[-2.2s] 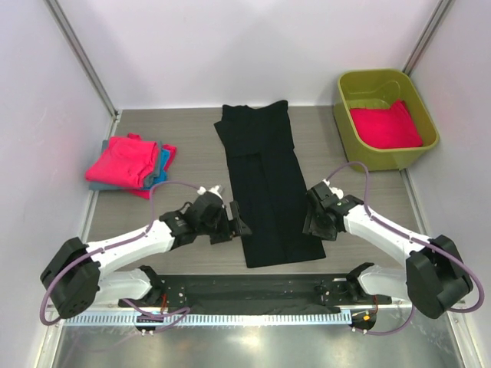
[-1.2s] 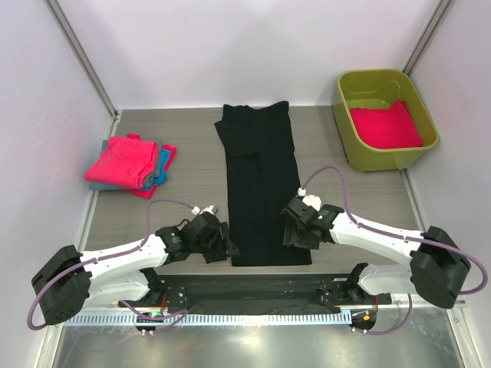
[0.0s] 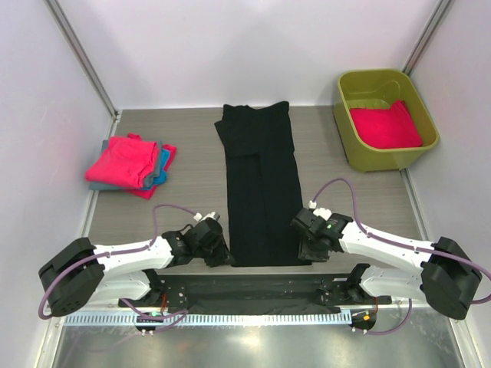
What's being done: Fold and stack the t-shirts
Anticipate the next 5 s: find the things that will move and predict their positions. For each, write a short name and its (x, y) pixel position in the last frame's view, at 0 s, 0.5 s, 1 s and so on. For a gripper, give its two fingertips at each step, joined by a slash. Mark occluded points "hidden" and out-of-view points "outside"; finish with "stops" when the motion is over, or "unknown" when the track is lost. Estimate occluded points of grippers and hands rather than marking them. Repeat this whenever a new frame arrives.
black t-shirt: (262, 184) (262, 183) (260, 164) (260, 156) (260, 152) stops
robot's left gripper: (234, 262)/(234, 262) (235, 259)/(235, 259) (230, 198)/(230, 198) (232, 170)/(232, 170) (231, 156)/(231, 156) (216, 166)/(233, 152) (222, 201)/(238, 191) (227, 201)/(238, 194) (231, 206)/(241, 199) (234, 203)/(239, 200) (232, 200)/(240, 194)
robot's right gripper: (302, 258)/(312, 260) (305, 253)/(305, 253) (301, 188)/(301, 188) (296, 155)/(296, 155) (293, 145)/(293, 146) (294, 149)/(310, 156) (297, 191)/(305, 195) (294, 190)/(304, 194) (299, 189)/(303, 192) stops

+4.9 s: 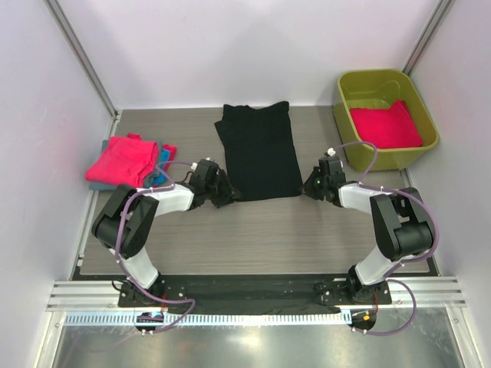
black t-shirt: (260, 152) (260, 152) (260, 153) (263, 165) (262, 173) (262, 166) (260, 159) (259, 155) stops
robot's left gripper: (233, 201)/(240, 195) (231, 198)/(233, 196) (234, 198)/(234, 198) (231, 206)/(231, 206) (227, 207)/(227, 207) (225, 168)/(225, 168) (225, 140)/(225, 140) (217, 137)/(229, 121) (215, 149)/(229, 135) (216, 148)/(230, 137) (200, 148)/(220, 141)
robot's right gripper: (301, 190)/(302, 191) (300, 190)/(301, 191) (300, 191)/(301, 192) (305, 200)/(306, 201) (310, 194)/(311, 194) (302, 152)/(303, 153) (297, 133)/(298, 134) (283, 116)/(300, 125) (288, 131)/(305, 138) (285, 132)/(300, 138) (282, 131)/(295, 138)

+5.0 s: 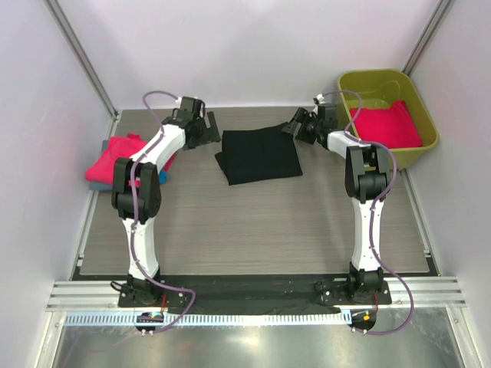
black t-shirt: (259, 155) (259, 155) (259, 155) (259, 155) (259, 155) (259, 155) (259, 155) (258, 155) (257, 155) (249, 176) (199, 184)
stack of folded red, grey and blue t-shirts: (130, 165) (130, 165) (130, 165) (130, 165) (157, 157) stops
robot's left gripper: (198, 147)/(219, 141) (176, 155)/(193, 160) (166, 156)/(177, 161) (170, 158)/(170, 158) (196, 148)/(210, 149) (206, 145)/(229, 140) (218, 143)/(236, 134) (222, 141)/(235, 135) (234, 136)/(234, 136) (224, 151)/(224, 151) (176, 152)/(176, 151)
robot's right gripper: (282, 131)/(295, 137) (281, 132)/(294, 138) (281, 133)/(293, 139) (281, 133)/(293, 139) (281, 133)/(293, 139) (283, 133)/(297, 139) (281, 130)/(294, 136) (279, 131)/(289, 135) (280, 134)/(281, 134) (267, 149)/(268, 149) (221, 160)/(222, 160)

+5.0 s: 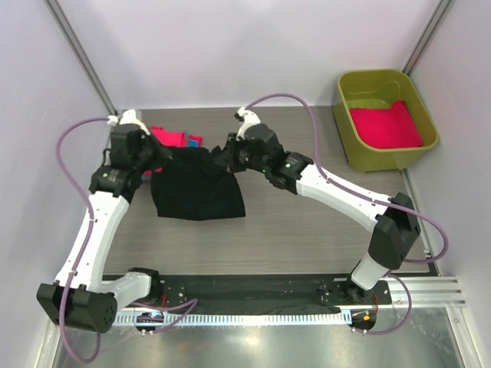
black t-shirt: (196, 185) (151, 164) (139, 155) (143, 152) (146, 150) (150, 144) (151, 148) stops
robot's left gripper: (170, 152)/(170, 151) (112, 138)/(112, 137) (105, 125)/(105, 125) (112, 119)/(112, 118) (119, 115)/(119, 115) (130, 111)/(130, 111) (122, 122)/(130, 106) (120, 129)/(130, 110) (184, 134)/(201, 125) (215, 150)/(231, 148) (213, 156)/(224, 155)
robot's right gripper: (217, 159)/(218, 158) (171, 149)/(172, 149) (161, 144)/(163, 143) (172, 133)/(174, 133) (176, 129)/(177, 129) (182, 126)/(183, 127) (185, 135)/(200, 136) (200, 139)/(220, 140) (246, 149)/(264, 149) (276, 173)/(296, 173) (285, 185)/(305, 186)

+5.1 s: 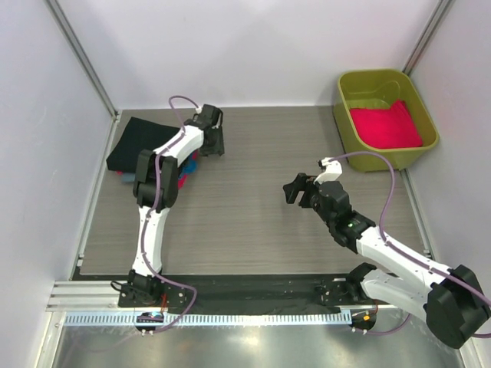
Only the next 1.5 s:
robot's left gripper: (209, 155)/(220, 154) (198, 160)/(213, 156) (209, 188)/(232, 183) (204, 202)/(228, 201)
robot's right gripper: (285, 186)/(305, 186) (285, 187)/(305, 187) (292, 190)/(316, 192) (300, 202)/(324, 204)

